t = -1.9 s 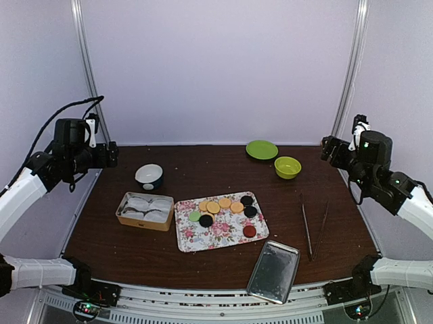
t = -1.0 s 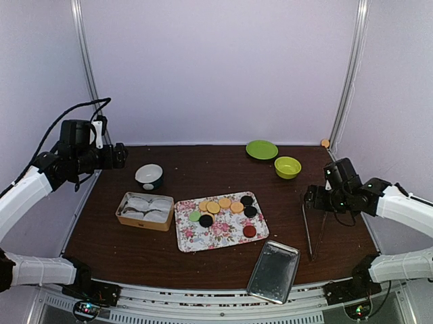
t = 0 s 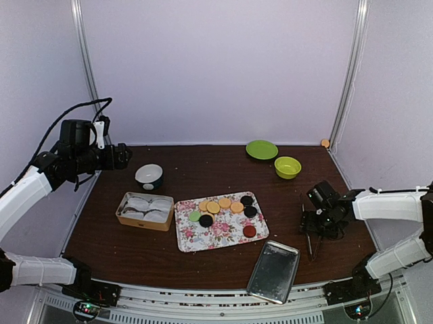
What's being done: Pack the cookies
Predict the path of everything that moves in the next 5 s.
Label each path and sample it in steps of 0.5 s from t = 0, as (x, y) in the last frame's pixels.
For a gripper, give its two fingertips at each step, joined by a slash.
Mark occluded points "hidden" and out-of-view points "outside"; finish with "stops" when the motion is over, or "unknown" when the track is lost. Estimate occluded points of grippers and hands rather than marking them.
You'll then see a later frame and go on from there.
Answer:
metal tongs: (314, 226) (311, 224) (302, 217) (300, 216) (299, 216) (298, 215) (303, 208) (299, 189) (274, 185) (263, 188) (264, 188)
robot's left gripper: (106, 154)/(131, 153) (107, 155)/(132, 153) (110, 156)/(134, 155) (111, 156)/(135, 155) (112, 155)/(135, 154) (112, 155)/(136, 154) (112, 156)/(136, 154) (111, 155)/(135, 154) (106, 157)/(131, 155) (105, 197)/(125, 187) (114, 203)/(133, 190)
robot's right gripper: (301, 227)/(323, 232) (301, 226)/(315, 229) (291, 218)/(308, 222) (291, 224)/(312, 225) (288, 224)/(308, 225) (288, 224)/(304, 225) (295, 218)/(310, 219) (295, 194)/(310, 196) (271, 190)/(285, 187) (258, 200)/(272, 197) (261, 200)/(274, 197)

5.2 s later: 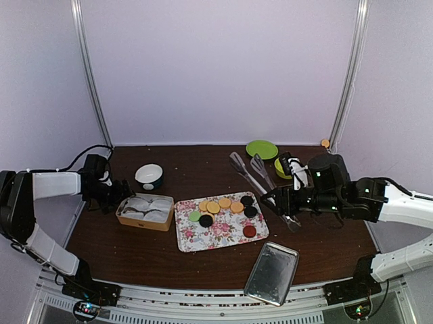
metal tongs: (265, 187) (265, 189) (266, 191) (270, 189) (265, 198) (259, 209) (249, 221) (248, 223) stops
gold tin with paper cups: (145, 211) (154, 211) (164, 213) stops
floral tray: (221, 221) (225, 221) (236, 220) stops
black round cookie: (206, 221) (211, 219) (222, 219) (225, 219) stops
golden round cookie: (208, 217) (213, 216) (224, 216) stops
golden round cookie: (213, 207) (220, 206) (229, 205) stops
robot's left gripper: (117, 207)/(135, 194) (129, 214)/(148, 204) (139, 217)/(160, 209) (121, 189)/(144, 181) (105, 128)/(131, 126) (101, 138)/(128, 137) (99, 136)/(126, 135) (102, 138)/(129, 138) (104, 140)/(130, 139) stops
robot's right gripper: (261, 200)/(274, 196) (261, 201)/(274, 198) (262, 203)/(275, 199) (267, 201)/(281, 197) (270, 196)/(285, 191) (261, 220)/(275, 211) (252, 233)/(264, 224) (248, 234)/(260, 226) stops

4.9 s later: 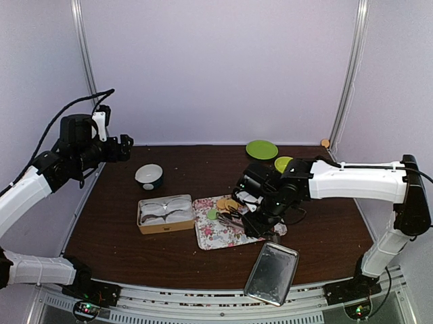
metal tongs: (246, 225) (246, 220) (242, 208) (226, 201) (200, 202) (192, 205) (192, 208) (192, 209) stops
black round cookie: (227, 217) (225, 210) (218, 195) (202, 187) (178, 190) (173, 194) (175, 198) (176, 199) (177, 200) (178, 203) (178, 205)
robot's right gripper: (247, 233)/(257, 226) (248, 229)/(255, 223) (242, 215)/(250, 210) (227, 202)/(235, 198) (197, 208)/(205, 204) (193, 213)/(201, 209) (193, 215)/(202, 211) (194, 215)/(202, 211) (195, 216)/(203, 212) (196, 219)/(204, 215) (196, 219)/(205, 215)

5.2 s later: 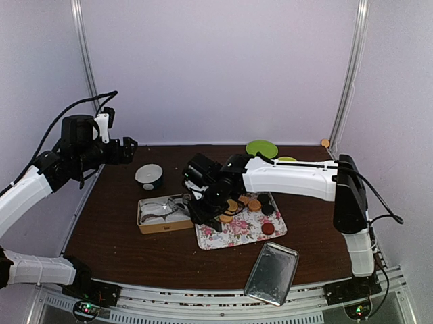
metal tongs: (193, 212) (191, 202) (235, 202) (258, 220) (254, 219) (253, 223) (252, 225) (250, 226) stops
robot's right gripper: (194, 219)/(205, 214) (193, 210)/(205, 204) (242, 210)/(255, 203) (259, 232)/(271, 225) (253, 230)/(265, 224) (254, 231)/(266, 226) (250, 234)/(262, 228) (249, 235)/(261, 230) (245, 233)/(258, 228) stops

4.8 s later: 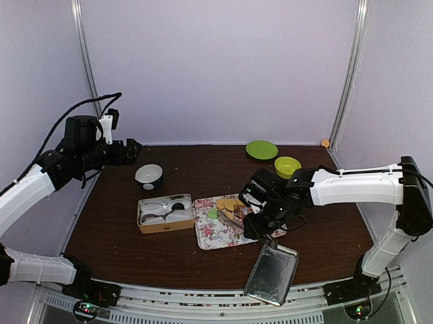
metal tongs: (246, 225) (247, 225) (249, 220) (250, 214) (242, 210) (230, 203) (214, 198) (184, 201) (173, 207) (170, 211) (166, 212)
golden round cookie: (227, 215) (229, 215) (231, 208) (232, 201) (223, 196) (209, 188) (191, 182) (164, 186) (156, 195) (154, 199) (150, 199)
robot's right gripper: (246, 235)/(258, 229) (247, 234)/(256, 230) (251, 227)/(260, 223) (251, 221)/(260, 217) (250, 220)/(260, 216) (241, 208)/(251, 204) (214, 206)/(224, 202) (181, 206)/(191, 202) (173, 216)/(182, 213) (169, 219)/(179, 217) (165, 220)/(174, 217)

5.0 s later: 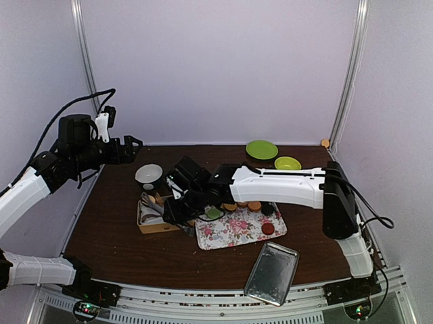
metal tongs: (166, 212) (167, 215) (167, 219) (166, 219) (166, 219) (163, 213) (207, 193) (251, 208) (248, 211) (246, 213) (246, 213)
golden round cookie: (150, 199) (152, 202) (152, 206) (151, 208) (151, 211) stops
robot's right gripper: (165, 219)/(174, 217) (165, 223)/(174, 221) (165, 225)/(175, 223) (164, 226)/(174, 223) (165, 228)/(176, 225) (160, 221)/(173, 218) (200, 195)/(214, 192) (266, 222)/(278, 218) (246, 217)/(258, 214) (245, 219)/(256, 217) (243, 220)/(254, 218)

